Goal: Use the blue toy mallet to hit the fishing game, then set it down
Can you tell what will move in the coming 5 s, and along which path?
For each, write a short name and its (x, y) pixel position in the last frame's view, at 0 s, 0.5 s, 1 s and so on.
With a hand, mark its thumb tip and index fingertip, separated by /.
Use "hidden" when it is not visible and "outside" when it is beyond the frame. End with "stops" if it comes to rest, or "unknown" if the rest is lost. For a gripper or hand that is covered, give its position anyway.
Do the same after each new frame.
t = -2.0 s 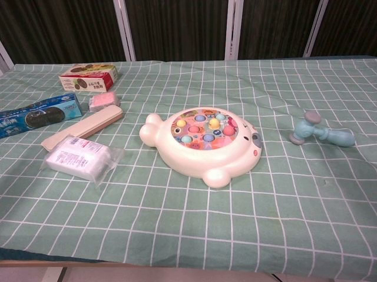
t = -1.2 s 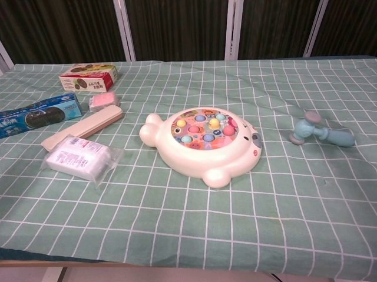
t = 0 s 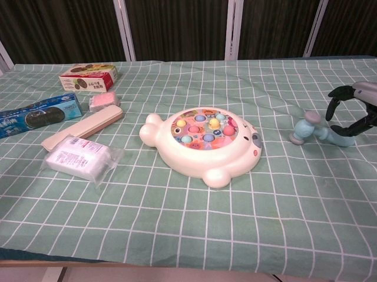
blue toy mallet: (320, 132) (320, 132) (320, 132) (320, 132) (320, 132) (321, 133) (322, 133) (325, 132) (325, 132) (324, 130) (305, 106)
right robot hand: (331, 127)/(328, 120) (322, 132)/(318, 125) (320, 133)/(317, 126) (319, 134)/(317, 127) (318, 135)/(317, 127) (317, 136)/(318, 126) (318, 135)/(320, 127) (319, 135)/(323, 128) (319, 134)/(323, 127) (316, 132)/(321, 125) (299, 109)/(303, 102)

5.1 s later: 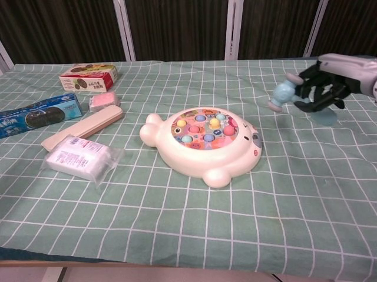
blue toy mallet: (301, 100) (232, 96) (232, 103) (239, 107) (244, 112) (244, 112) (237, 105) (241, 107) (268, 98) (311, 126) (319, 136)
right robot hand: (295, 103)/(299, 96) (223, 100)/(224, 90) (223, 108)/(224, 99) (229, 111)/(231, 103) (236, 116)/(237, 108) (236, 117)/(236, 108) (228, 111)/(230, 101) (232, 112)/(233, 103) (260, 102)/(262, 93) (304, 130)/(309, 121) (313, 140)/(318, 132)

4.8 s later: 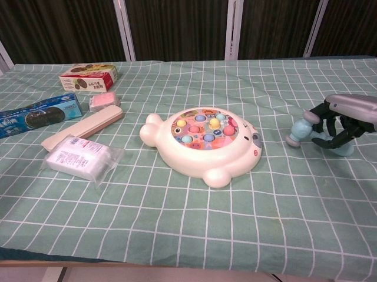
blue toy mallet: (319, 136) (320, 137) (326, 139) (331, 139) (335, 138) (339, 137) (341, 137) (343, 137) (344, 139) (345, 138) (343, 135)
right robot hand: (312, 140)/(318, 132) (313, 140)/(319, 133) (318, 143)/(325, 134) (323, 143)/(329, 134) (326, 142)/(332, 133) (330, 141)/(335, 132) (332, 142)/(336, 131) (334, 143)/(336, 130) (337, 149)/(330, 126) (338, 147)/(330, 126) (338, 143)/(330, 122)

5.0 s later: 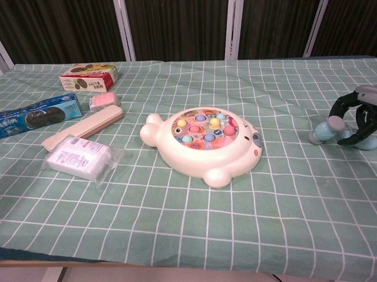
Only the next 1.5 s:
right robot hand: (338, 143)/(330, 122) (341, 138)/(336, 117) (345, 135)/(335, 108) outside

